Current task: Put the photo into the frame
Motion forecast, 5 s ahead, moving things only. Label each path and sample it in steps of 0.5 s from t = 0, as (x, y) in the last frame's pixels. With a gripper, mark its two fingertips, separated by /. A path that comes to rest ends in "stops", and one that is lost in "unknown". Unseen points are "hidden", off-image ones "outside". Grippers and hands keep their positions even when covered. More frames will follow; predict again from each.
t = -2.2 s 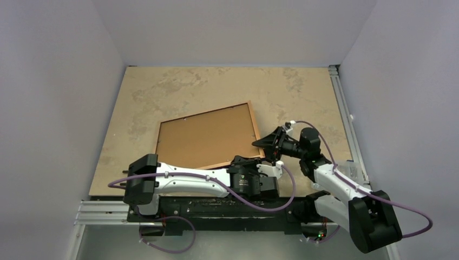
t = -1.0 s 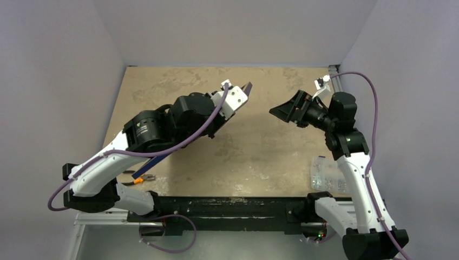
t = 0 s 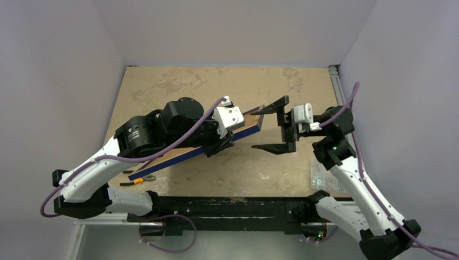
blue picture frame with photo: (195, 141) (195, 146) (204, 142) (214, 135) (223, 126) (228, 132) (229, 135) (228, 135) (226, 134) (225, 134) (234, 135)
robot's left gripper: (232, 138)/(234, 142) (234, 136)/(236, 141) (225, 121)/(238, 143) (213, 123)/(230, 141) (215, 148)/(232, 159) (215, 152)/(232, 159) (205, 147)/(224, 150) (194, 136)/(215, 136) (193, 137)/(214, 137) (191, 143)/(213, 144) (181, 148)/(201, 145)
robot's right gripper: (252, 144)/(250, 115) (243, 136)/(242, 132) (242, 131)/(242, 128) (248, 118)/(250, 116) (270, 118)/(272, 119) (279, 131)/(291, 135) (278, 137)/(291, 144) (260, 154)/(275, 158) (261, 150)/(270, 152) (267, 140)/(269, 141) (278, 128)/(287, 128)

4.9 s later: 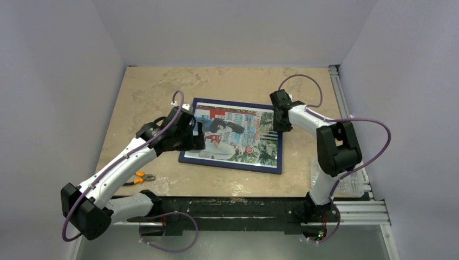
robot's left gripper: (183, 147)/(204, 145) (179, 148)/(197, 144) (186, 153)/(203, 149) (208, 174)/(225, 174) (219, 186)/(237, 187) (214, 147)/(232, 147) (209, 138)/(227, 137) (204, 139)/(223, 139) (202, 143)/(221, 142) (185, 164)/(203, 157) (195, 151)/(212, 145)
robot's right gripper: (279, 130)/(283, 130) (270, 135)/(287, 138) (266, 132)/(281, 137) (266, 111)/(280, 115) (267, 106)/(285, 109) (271, 143)/(288, 150) (262, 151)/(278, 156) (270, 143)/(272, 144) (262, 126)/(267, 126) (264, 141)/(277, 143) (256, 137)/(267, 141)

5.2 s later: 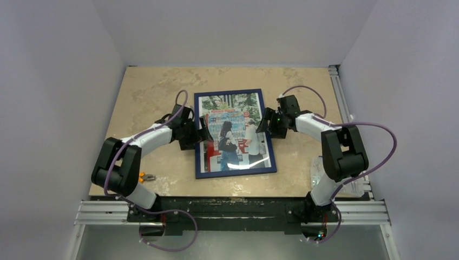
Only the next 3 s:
robot's left gripper: (197, 147)/(213, 141) (194, 142)/(211, 136) (164, 122)/(184, 118) (146, 140)/(167, 135) (140, 139)/(161, 133) (152, 125)/(173, 126) (154, 122)/(175, 124)
robot's right gripper: (256, 132)/(268, 136) (257, 131)/(270, 136) (269, 110)/(287, 114) (283, 129)/(302, 130) (294, 134)/(314, 136) (301, 122)/(320, 128) (300, 118)/(319, 123)

